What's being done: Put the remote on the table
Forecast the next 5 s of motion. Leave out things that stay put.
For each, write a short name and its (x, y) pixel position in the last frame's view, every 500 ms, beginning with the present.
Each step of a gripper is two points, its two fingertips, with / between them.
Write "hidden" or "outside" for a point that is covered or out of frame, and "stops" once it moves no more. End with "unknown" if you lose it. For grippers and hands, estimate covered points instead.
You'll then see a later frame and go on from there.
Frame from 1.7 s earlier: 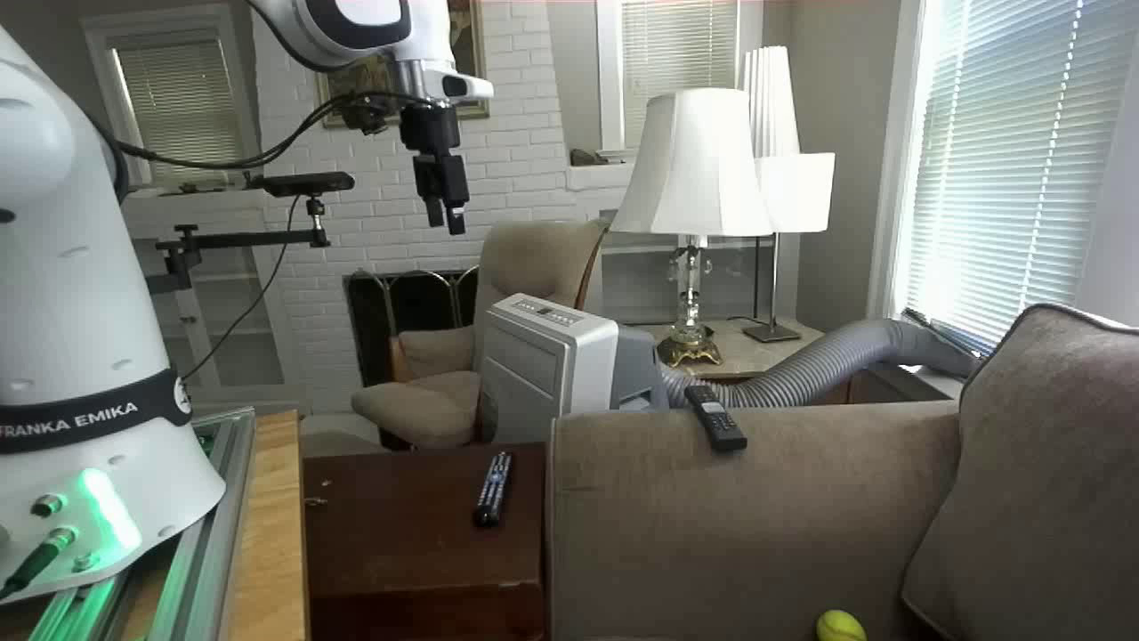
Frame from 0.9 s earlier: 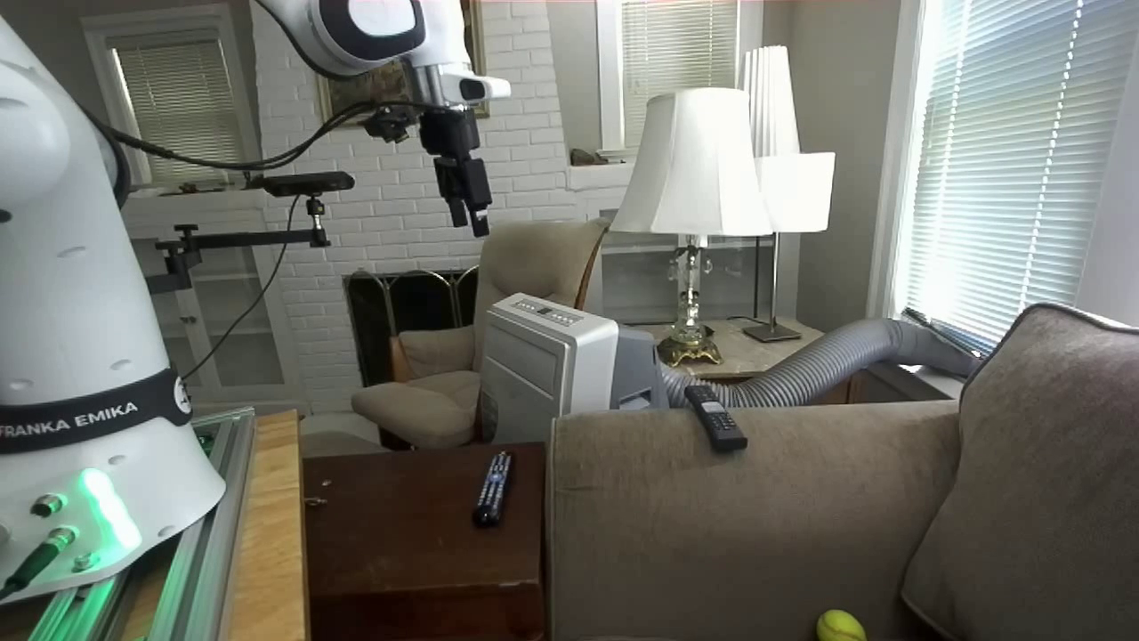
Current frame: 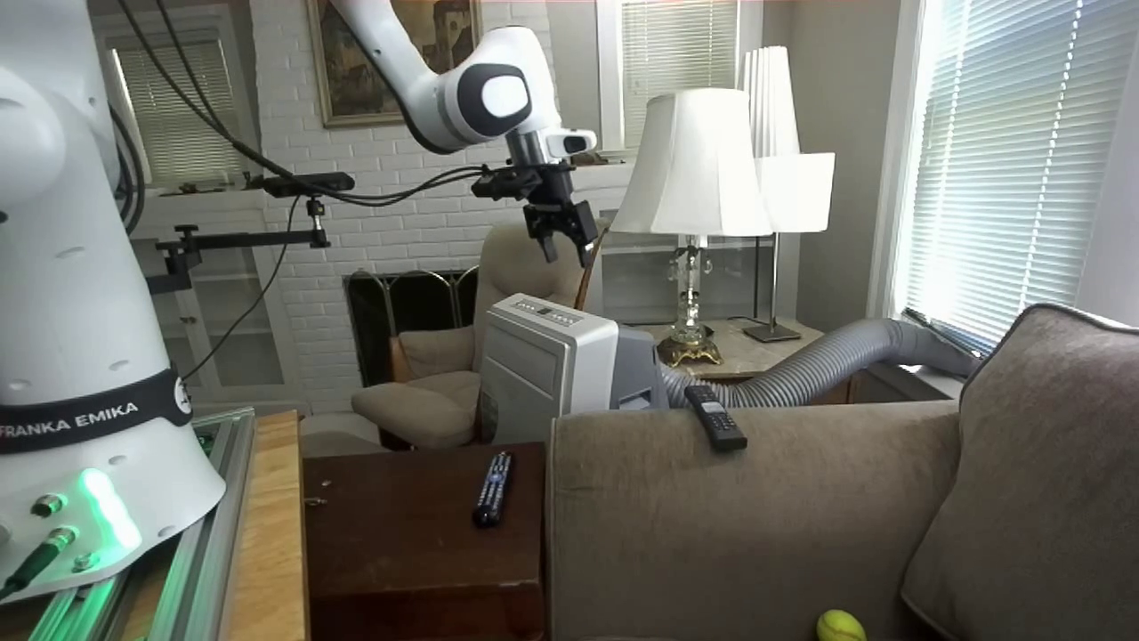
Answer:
gripper: (588, 265)/(556, 261) (651, 276)/(616, 277) (660, 278)/(623, 281) (712, 311)/(664, 317) (748, 359)/(695, 364) (744, 362)/(691, 367) (746, 392)/(693, 396) (748, 407)/(696, 412) (736, 412)/(691, 416) (731, 418)/(702, 421) (731, 416)/(702, 418)

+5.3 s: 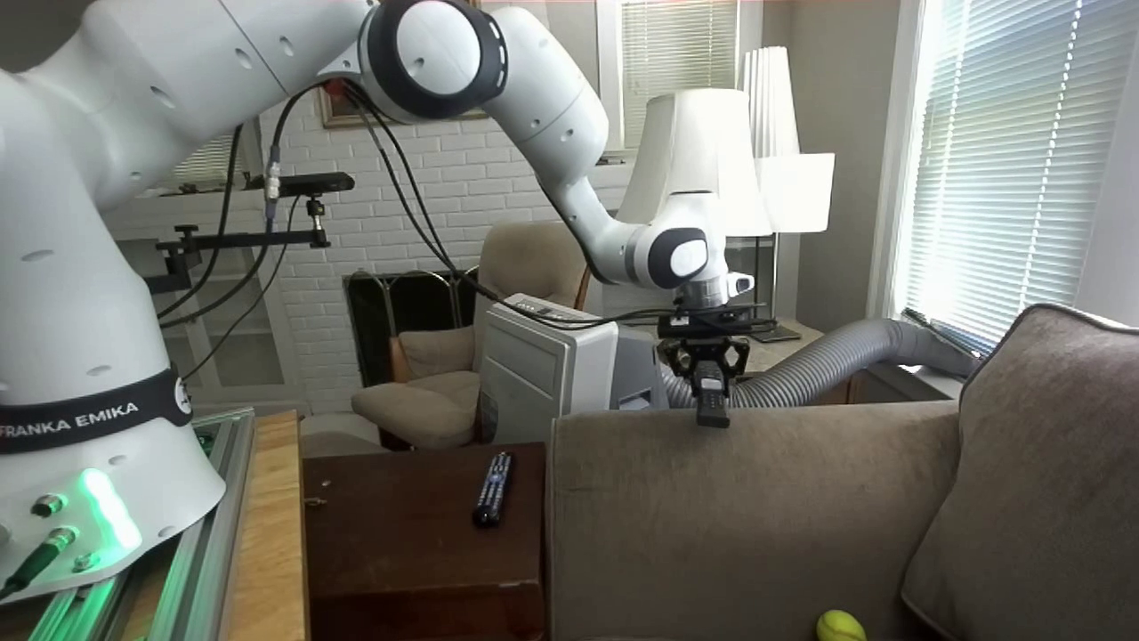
dark grey remote control: (710, 395) (686, 373) (628, 379) (588, 374) (565, 375) (525, 388) (484, 407) (449, 431) (430, 453) (430, 461) (428, 477)
gripper: (727, 396)/(698, 396) (705, 371)/(676, 371) (649, 380)/(619, 378) (598, 375)/(569, 371) (592, 375)/(563, 371) (542, 385)/(513, 384) (499, 403)/(470, 403) (466, 428)/(437, 426) (445, 451)/(417, 450) (453, 453)/(425, 451) (445, 469)/(419, 469)

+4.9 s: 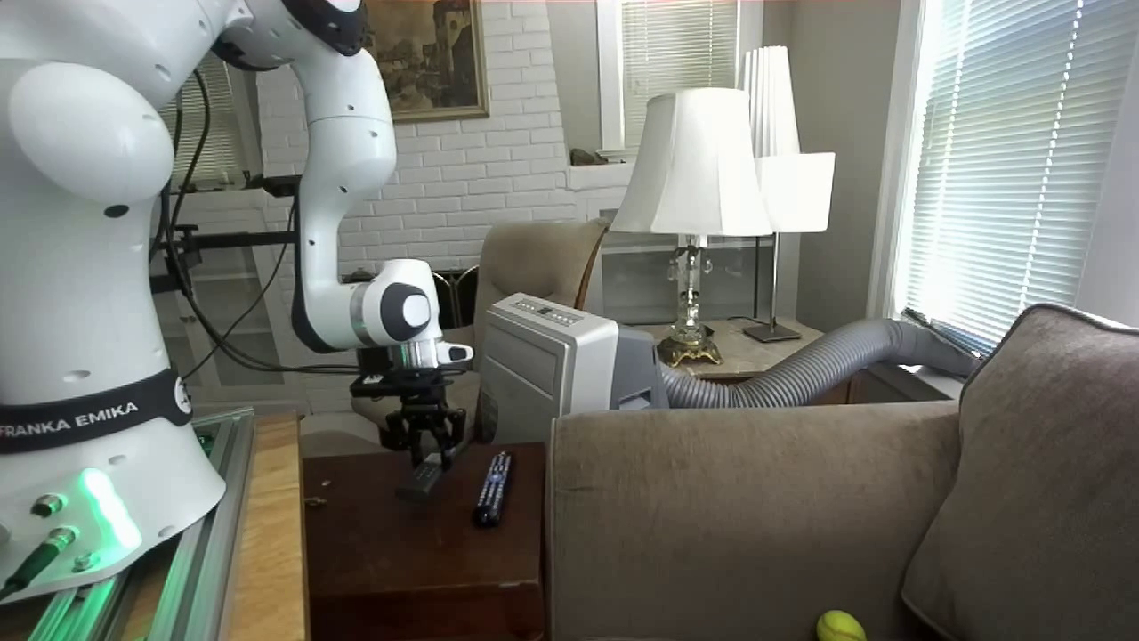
dark grey remote control: (427, 475) (435, 485) (444, 487) (453, 489) stops
gripper: (447, 467)/(421, 467) (451, 478)/(427, 480) (472, 478)/(448, 484) (473, 478)/(450, 484) (474, 478)/(451, 484) (474, 481)/(447, 487) (480, 483)/(439, 491) (460, 464)/(418, 467) (488, 411)/(447, 409) (516, 346)/(478, 338) (522, 285)/(487, 276)

